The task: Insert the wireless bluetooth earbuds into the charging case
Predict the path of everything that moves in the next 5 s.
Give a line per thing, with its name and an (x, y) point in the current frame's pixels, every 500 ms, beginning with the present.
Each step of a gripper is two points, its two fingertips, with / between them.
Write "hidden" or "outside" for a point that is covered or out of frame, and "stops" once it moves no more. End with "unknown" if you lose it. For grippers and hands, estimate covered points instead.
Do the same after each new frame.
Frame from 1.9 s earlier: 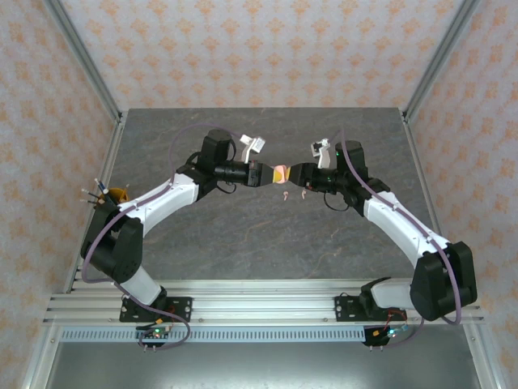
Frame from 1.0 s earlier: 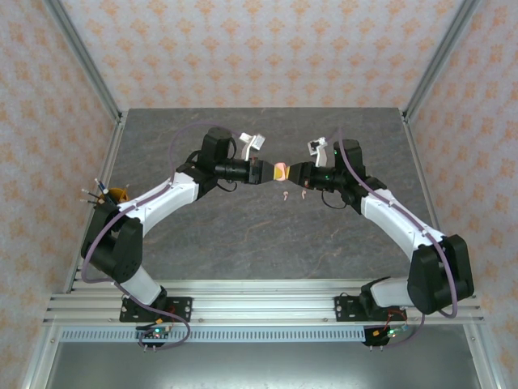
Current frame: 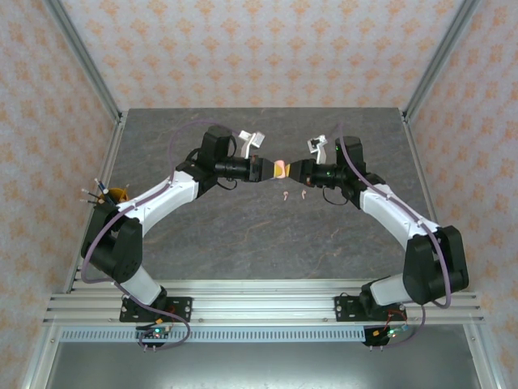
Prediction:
pink charging case: (279, 169) (279, 167) (280, 165) (282, 163) (263, 182) (240, 179) (240, 179) (239, 178) (235, 181) stops
robot's left gripper: (279, 172)/(281, 172) (278, 171)/(280, 170) (278, 169)/(282, 168) (276, 167)/(286, 166) (267, 150)/(280, 153) (242, 169)/(258, 167) (216, 156)/(233, 148) (208, 160)/(225, 150) stops
robot's right gripper: (284, 172)/(287, 173) (282, 171)/(283, 171) (283, 170)/(283, 170) (287, 170)/(287, 170) (289, 164)/(289, 164) (281, 188)/(285, 188) (251, 174)/(260, 175) (247, 174)/(254, 175) (246, 179)/(252, 179) (242, 187)/(248, 187) (237, 174)/(244, 174)

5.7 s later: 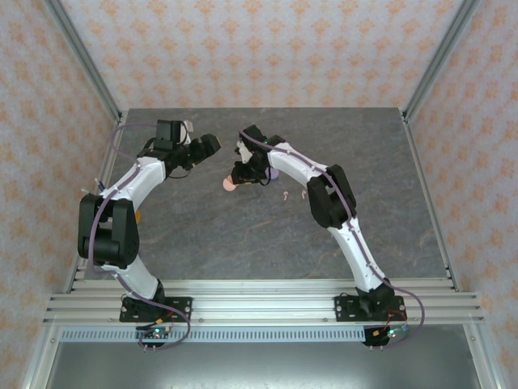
pink charging case: (231, 183) (233, 184) (234, 184) (236, 185) (249, 186) (261, 188) (265, 191) stops
robot's left gripper: (202, 157)/(218, 146) (202, 157)/(218, 146) (202, 156)/(218, 145) (201, 154)/(217, 143) (203, 161)/(219, 150) (234, 184)/(248, 179) (250, 186)/(261, 185) (255, 195)/(264, 195) (257, 197)/(265, 197) (260, 200)/(267, 200) (264, 198)/(268, 198)
robot's right gripper: (235, 183)/(242, 183) (237, 182)/(242, 182) (237, 182)/(237, 182) (244, 188)/(244, 188) (262, 205)/(262, 204) (271, 196)/(271, 196) (273, 192)/(273, 192) stops

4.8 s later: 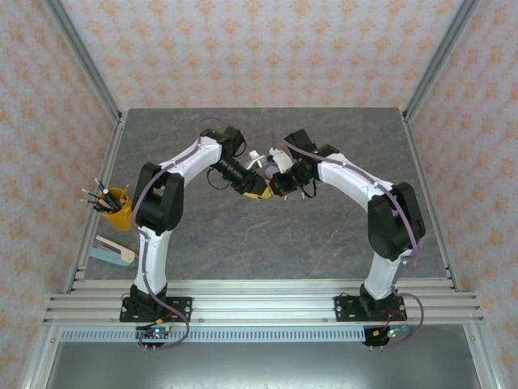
pink charging case: (266, 190) (266, 190) (264, 185) (259, 166) (244, 161) (242, 154) (247, 151) stops
robot's left gripper: (263, 198)/(268, 197) (264, 199)/(267, 199) (265, 198)/(267, 198) (259, 174)/(263, 175) (239, 163)/(244, 165) (246, 155)/(250, 159) (254, 155)/(258, 159) stops
robot's right gripper: (273, 190)/(273, 190) (273, 190)/(273, 190) (285, 177)/(292, 176) (302, 174)/(313, 177) (307, 187)/(318, 192) (287, 190)/(298, 194) (284, 190)/(295, 193) (282, 190)/(292, 193) (282, 193)/(291, 195) (284, 194)/(290, 195) (286, 194)/(290, 195)

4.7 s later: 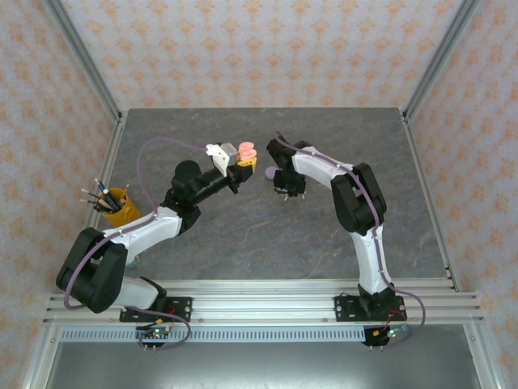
pink charging case: (247, 152) (247, 153) (250, 154) (263, 155) (274, 151) (274, 148) stops
pink earbud: (286, 195) (288, 196) (293, 187) hidden hidden (277, 143) stops
robot's left gripper: (252, 155)/(256, 159) (252, 156)/(256, 160) (253, 159)/(257, 163) (267, 160)/(271, 165) (279, 154)/(282, 159) (281, 152)/(284, 157) (281, 149)/(284, 154) (281, 147)/(284, 153) (281, 148)/(284, 154) stops
robot's right gripper: (285, 194)/(289, 195) (289, 196)/(292, 197) (296, 177)/(299, 178) (304, 134)/(308, 135) (286, 129)/(290, 129) (280, 139)/(283, 138) stops

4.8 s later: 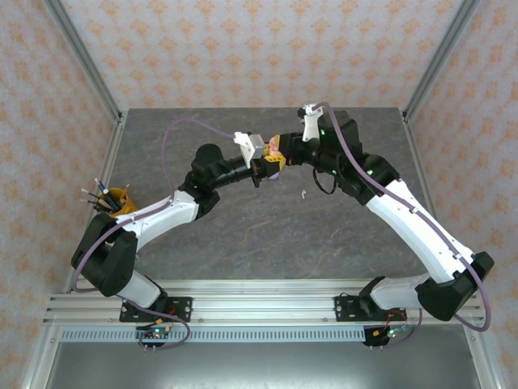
robot's right gripper: (280, 138)/(282, 138) (281, 140)/(283, 140) (276, 145)/(278, 144) (277, 148)/(279, 147) (284, 149)/(293, 146) (275, 146)/(284, 144) (275, 144)/(280, 143) (280, 146)/(284, 145) (277, 148)/(288, 145) (271, 144)/(282, 142) (266, 142)/(276, 139)

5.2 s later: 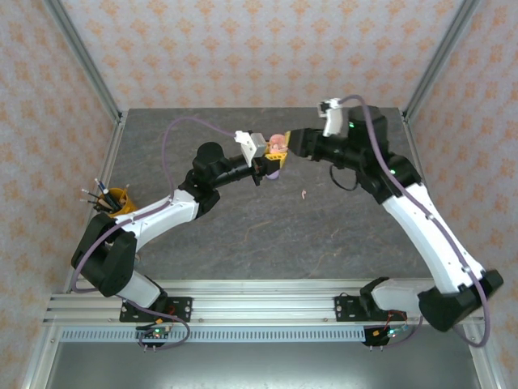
pink earbud: (303, 194) (303, 194) (303, 194) (303, 194) (303, 194) (303, 193) (301, 192) (305, 174) (313, 144) (308, 131) (294, 130)
robot's left gripper: (283, 148)/(286, 153) (274, 147)/(277, 153) (274, 148)/(277, 154) (274, 148)/(277, 154) (274, 148)/(277, 154) (274, 148)/(277, 154) (274, 148)/(277, 154) (274, 148)/(277, 154) (274, 149)/(277, 154) (280, 142)/(283, 148) (286, 138)/(289, 143)
robot's right gripper: (286, 136)/(296, 136) (311, 169)/(322, 173) (305, 187)/(314, 191) (302, 191)/(310, 194) (302, 190)/(309, 193) (302, 191)/(307, 193) (302, 193)/(304, 194) (306, 181)/(308, 182) (320, 142)/(322, 143) (316, 111)/(317, 112) (294, 116)/(296, 117)

